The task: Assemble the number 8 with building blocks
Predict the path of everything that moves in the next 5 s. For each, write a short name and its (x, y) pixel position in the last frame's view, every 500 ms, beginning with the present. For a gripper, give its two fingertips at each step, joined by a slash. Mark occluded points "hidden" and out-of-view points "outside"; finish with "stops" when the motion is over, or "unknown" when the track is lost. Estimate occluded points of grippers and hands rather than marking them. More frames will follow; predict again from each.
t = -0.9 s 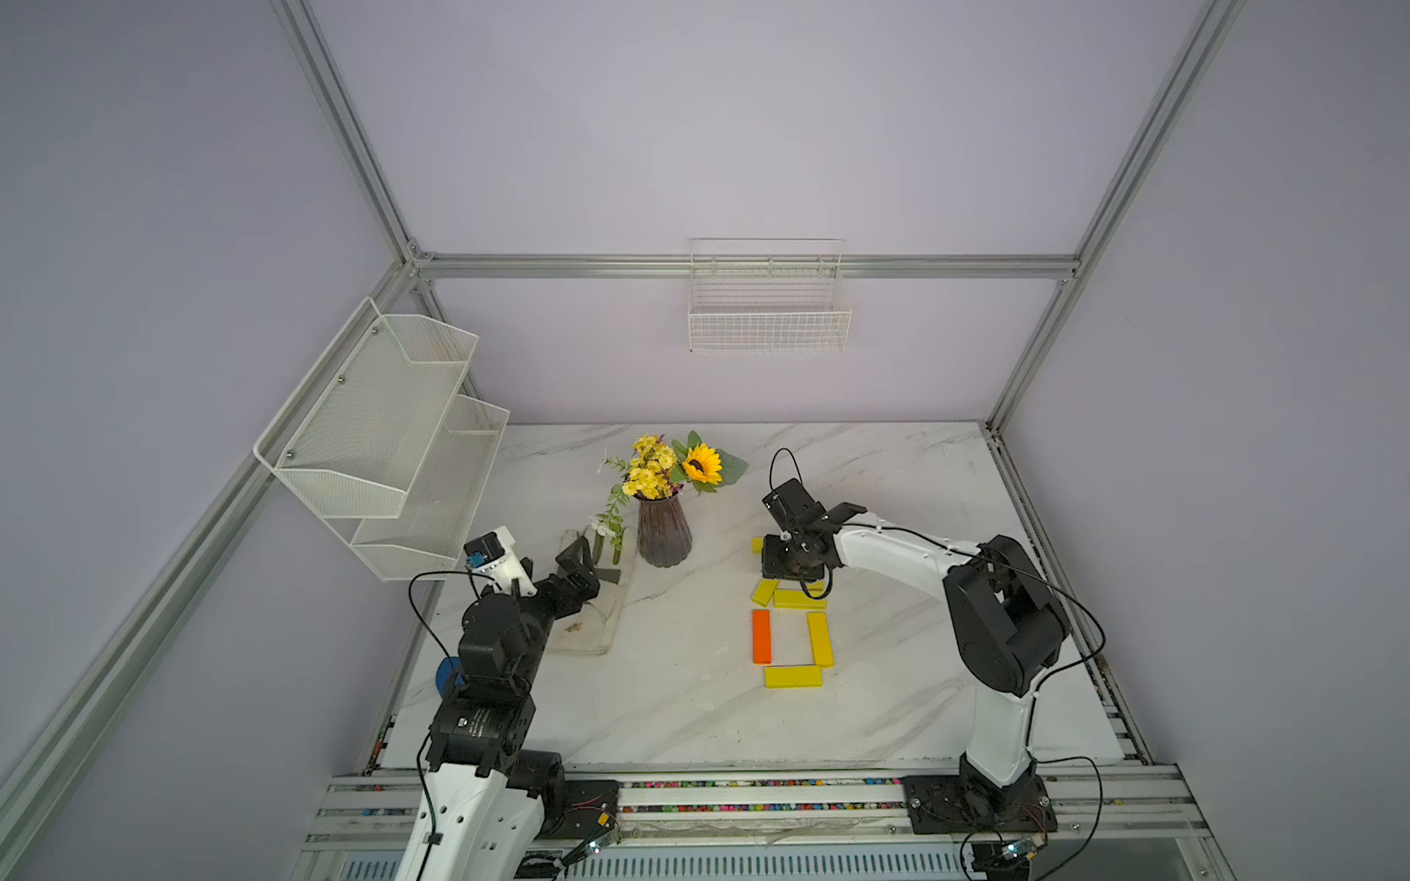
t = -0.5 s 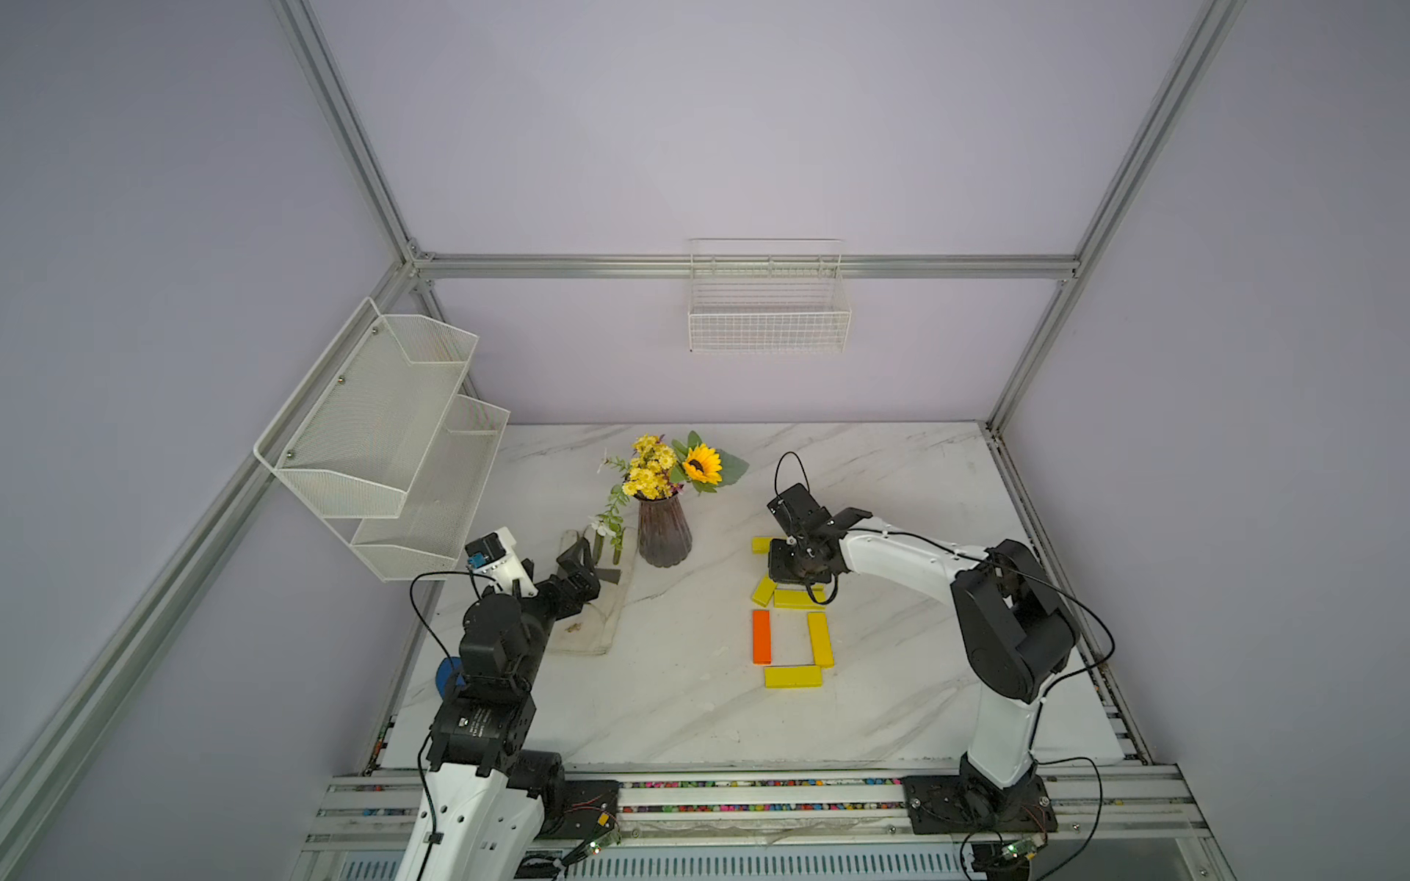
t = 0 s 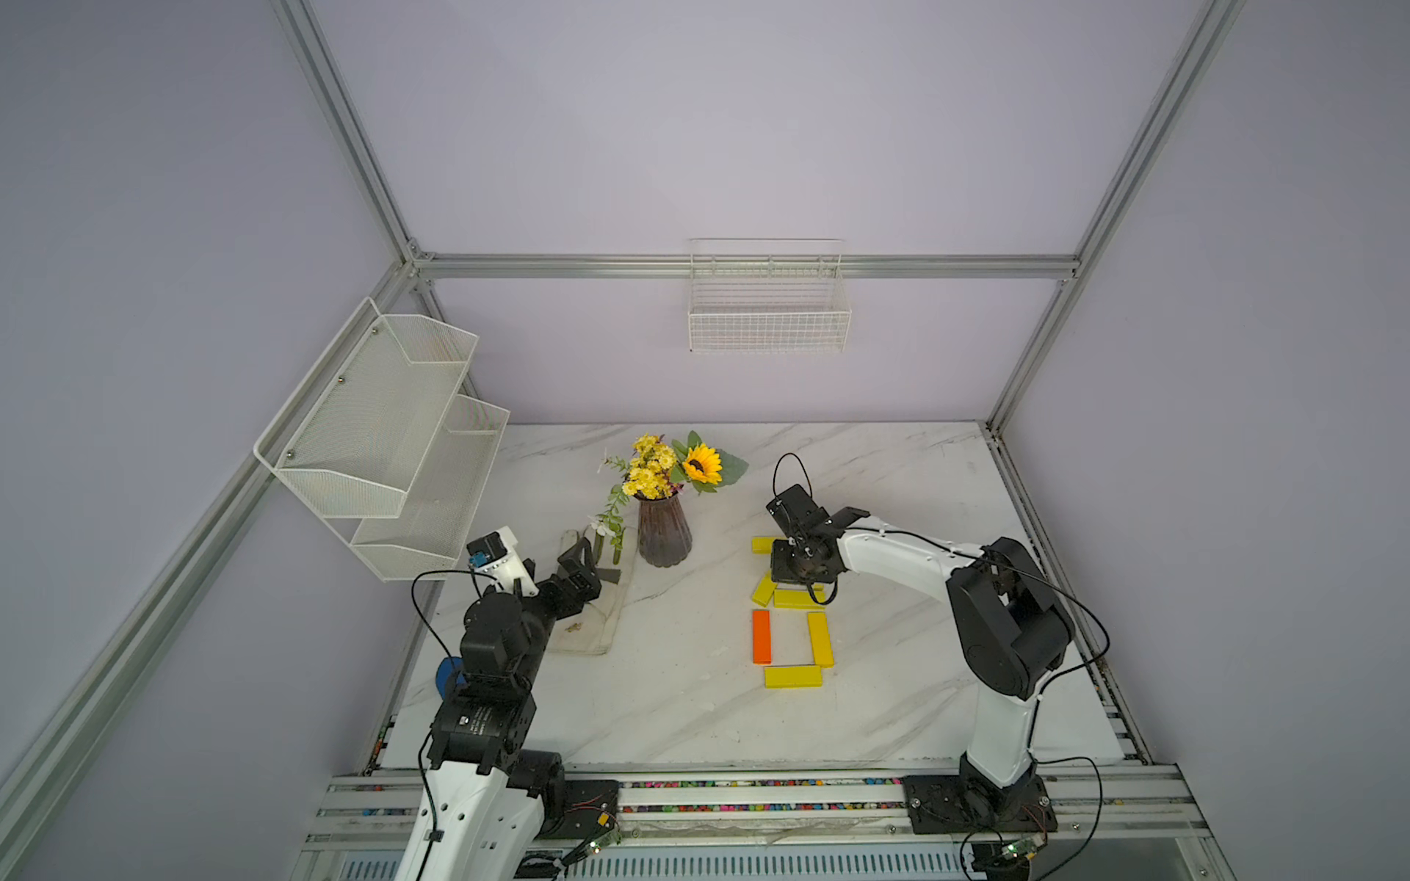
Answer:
robot's right gripper: (789, 572)/(790, 572) (785, 573)/(786, 573) (780, 567)/(780, 567) (777, 566)/(778, 566) (776, 560)/(777, 560) (773, 517)/(773, 517) (765, 607)/(766, 607) (773, 693)/(773, 693) (795, 713)/(795, 712) (803, 692)/(804, 692) (796, 690)/(796, 690)

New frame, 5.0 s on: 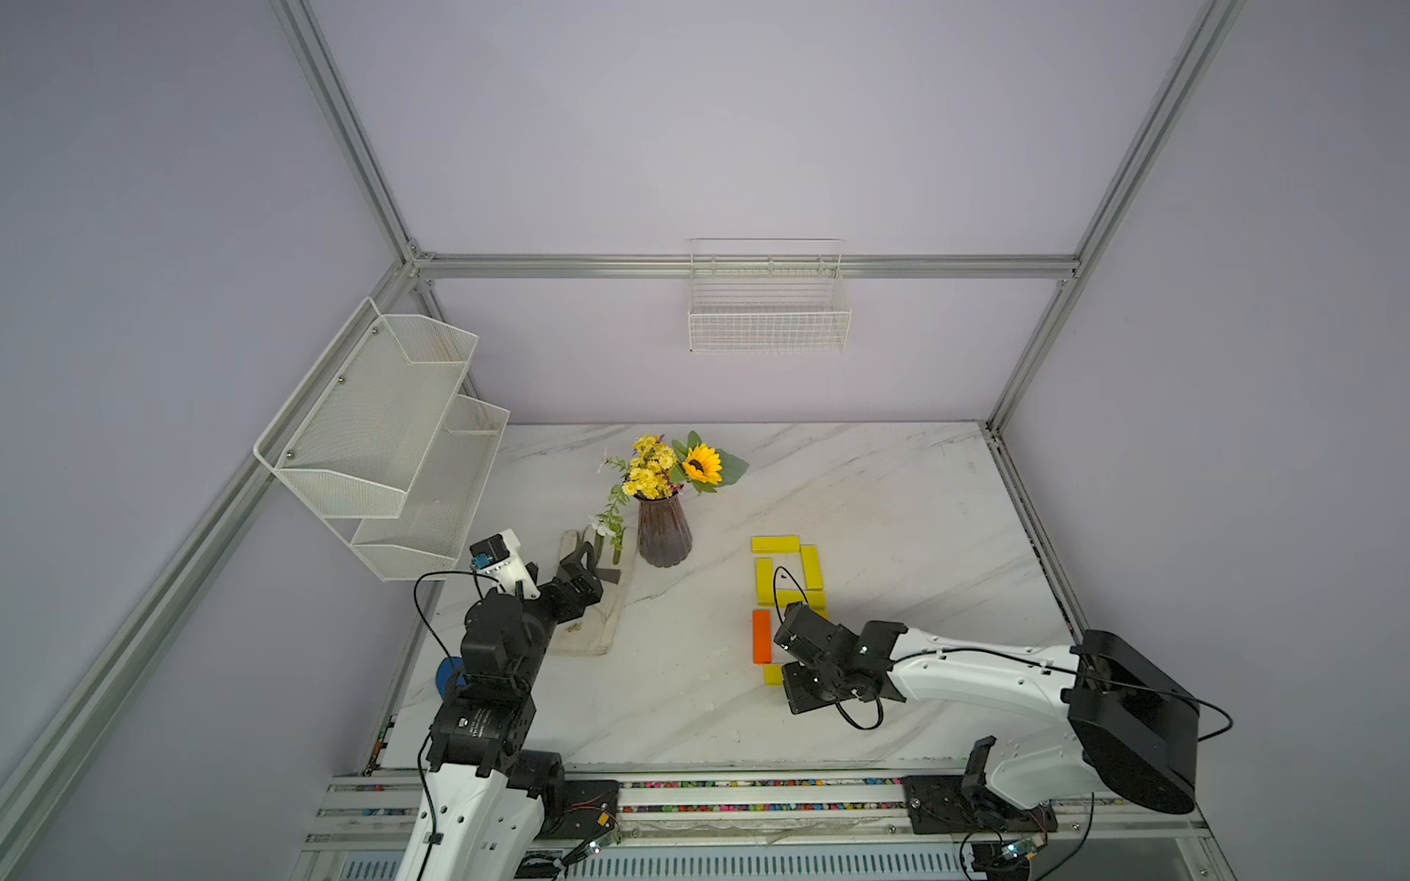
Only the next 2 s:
robot's right gripper: (796, 690)/(796, 690) (837, 532)/(846, 532) (910, 528)/(932, 529) (923, 531)/(974, 536) (925, 514)/(975, 520)

